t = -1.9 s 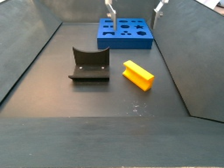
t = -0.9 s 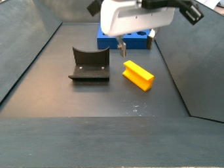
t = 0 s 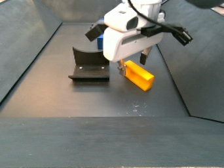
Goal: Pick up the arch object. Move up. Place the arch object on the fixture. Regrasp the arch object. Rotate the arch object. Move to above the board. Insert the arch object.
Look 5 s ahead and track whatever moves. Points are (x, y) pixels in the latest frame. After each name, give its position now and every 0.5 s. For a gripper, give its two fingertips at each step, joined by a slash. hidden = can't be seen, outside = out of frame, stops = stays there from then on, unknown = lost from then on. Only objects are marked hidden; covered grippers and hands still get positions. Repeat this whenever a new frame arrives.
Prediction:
yellow arch block: (139, 75) (139, 75) (140, 74) (141, 73) (142, 70) (144, 59) (146, 48) (150, 34) (150, 20) (139, 12) (126, 13)
gripper: (124, 74)/(141, 65) (124, 78)/(140, 68) (129, 76)/(136, 71) (126, 76)/(133, 72) (126, 73)/(134, 68) (127, 62)/(135, 58) (128, 52)/(136, 48) (129, 39)/(138, 36) (131, 25)/(140, 22) (120, 15)/(132, 14) (113, 13)/(127, 13)

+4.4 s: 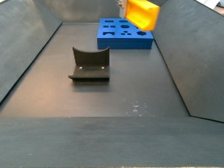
yellow arch block: (141, 12) (129, 13) (116, 13) (106, 16) (99, 19) (94, 20) (93, 28) (93, 43) (92, 54) (90, 58) (90, 58)
gripper: (122, 16)/(134, 15) (114, 13)/(127, 13) (107, 13)/(121, 13) (100, 16)/(113, 17) (93, 15)/(107, 17) (89, 15)/(102, 15) (85, 17)/(98, 17) (88, 34)/(100, 34) (87, 49)/(98, 49) (78, 50)/(103, 50) (74, 36)/(102, 36)

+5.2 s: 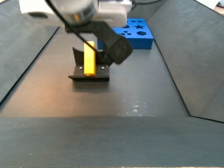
gripper: (73, 30)/(101, 31) (71, 12)/(100, 12) (73, 4)/(102, 3) (73, 6)/(102, 4) (73, 8)/(102, 5) (73, 7)/(103, 4) (73, 5)/(104, 3) (72, 5)/(104, 2) (77, 25)/(106, 22) (79, 40)/(106, 38) (80, 51)/(105, 49)

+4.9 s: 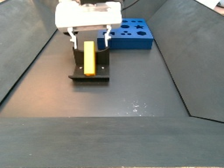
yellow arch block: (90, 58) (89, 58) (94, 55) (107, 40) (124, 24) (144, 9) (162, 3) (158, 5) (155, 6) (153, 9) (151, 20)
gripper: (79, 49)/(106, 47) (80, 57)/(105, 55) (91, 51)/(103, 50) (103, 37)/(116, 36) (118, 21)/(132, 20) (139, 1)/(154, 1) outside outside outside outside (148, 8)/(163, 8)

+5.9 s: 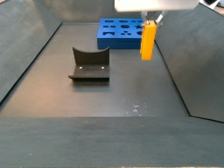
yellow arch block: (148, 40) (146, 51) (145, 56) stops
gripper: (143, 35)/(156, 35) (141, 47)/(153, 46) (133, 51)/(158, 50) (135, 38)/(162, 38) (136, 33)/(164, 35) (136, 32)/(163, 37) (139, 30)/(161, 38) (142, 30)/(158, 39) (146, 29)/(154, 40) (146, 34)/(153, 45) (144, 45)/(150, 56)

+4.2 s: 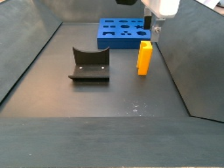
yellow arch block: (145, 58) (145, 58) (145, 53) (145, 47) (145, 40) (147, 25) (150, 9) (150, 3) hidden hidden hidden
gripper: (146, 29)/(153, 40) (145, 38)/(152, 50) (143, 48)/(149, 60) (144, 50)/(146, 55) (145, 37)/(148, 42) (148, 22)/(151, 26) (150, 5)/(154, 8) outside outside outside outside

